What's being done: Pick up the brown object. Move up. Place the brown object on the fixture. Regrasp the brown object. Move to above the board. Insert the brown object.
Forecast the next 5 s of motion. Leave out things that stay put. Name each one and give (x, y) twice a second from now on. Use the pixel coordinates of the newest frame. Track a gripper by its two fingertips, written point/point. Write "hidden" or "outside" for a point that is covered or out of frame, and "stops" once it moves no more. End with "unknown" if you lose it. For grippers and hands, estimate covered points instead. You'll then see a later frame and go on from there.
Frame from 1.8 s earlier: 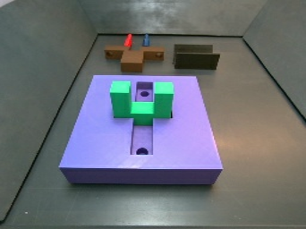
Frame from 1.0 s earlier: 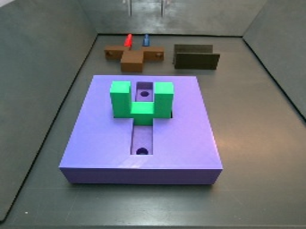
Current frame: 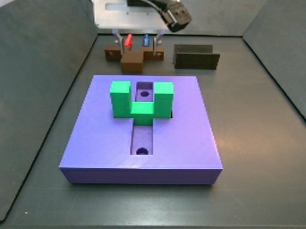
brown T-shaped block: (133, 57) (133, 57) (133, 57) (133, 57) (133, 57) (133, 57) (134, 57) (135, 57) (135, 52) (136, 47) (136, 41)
gripper: (153, 53)/(123, 53) (150, 61)/(120, 60) (145, 64)/(116, 63) (147, 66)/(118, 65) (146, 67)/(118, 66) (146, 68)/(118, 66) (141, 68)/(123, 66) (140, 67)/(128, 67) (140, 66)/(128, 65) (141, 65)/(128, 64) (140, 49)/(127, 48)

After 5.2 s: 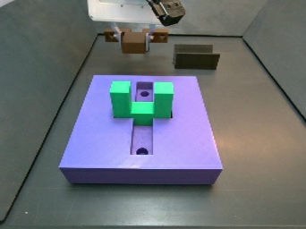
brown T-shaped block: (135, 39) (153, 24) (169, 12) (177, 13) (185, 26) (194, 39) (196, 46) stops
gripper: (141, 48)/(127, 48) (157, 33)/(142, 32) (173, 15)/(157, 14) (182, 9)/(166, 8) (192, 24)/(177, 24) (202, 38)/(188, 38) (206, 46)/(192, 46) (213, 47)/(182, 47) (213, 26)/(180, 26) (223, 9)/(187, 10) (225, 7)/(191, 8)

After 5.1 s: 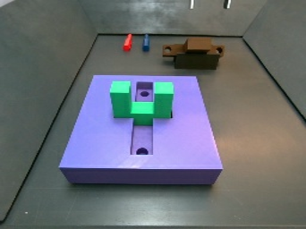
gripper: (226, 7)/(192, 8) (229, 1)/(196, 1) (228, 6)/(195, 1) (226, 17)/(193, 11) (223, 30)/(192, 24) (216, 36)/(185, 31) (216, 39)/(186, 35) (216, 39)/(185, 37) (213, 44)/(184, 42) (211, 47)/(182, 45) (211, 46)/(182, 44)

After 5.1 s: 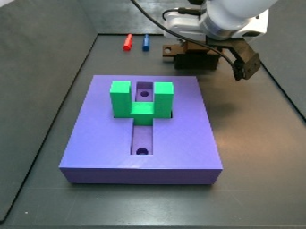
brown T-shaped block: (195, 48) (195, 48) (194, 47) (193, 46) (193, 41) (193, 38) hidden hidden hidden hidden hidden
gripper: (210, 46)/(181, 44) (209, 48)/(181, 46) (202, 47)/(189, 46) (202, 46)/(189, 45) (200, 47)/(187, 46) (206, 12)/(191, 10) outside outside outside outside outside

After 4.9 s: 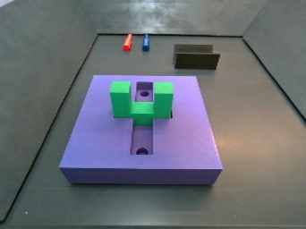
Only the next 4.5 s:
brown T-shaped block: hidden (175, 2) (154, 11) (149, 33) (147, 48) (145, 62) (142, 74) (139, 84) (139, 93) (139, 102)
gripper: outside outside outside (154, 10)/outside (150, 28)/(144, 18) (145, 48)/(144, 38) (144, 53)/(143, 42) (141, 65)/(142, 52) (139, 77)/(141, 64) (139, 84)/(141, 72)

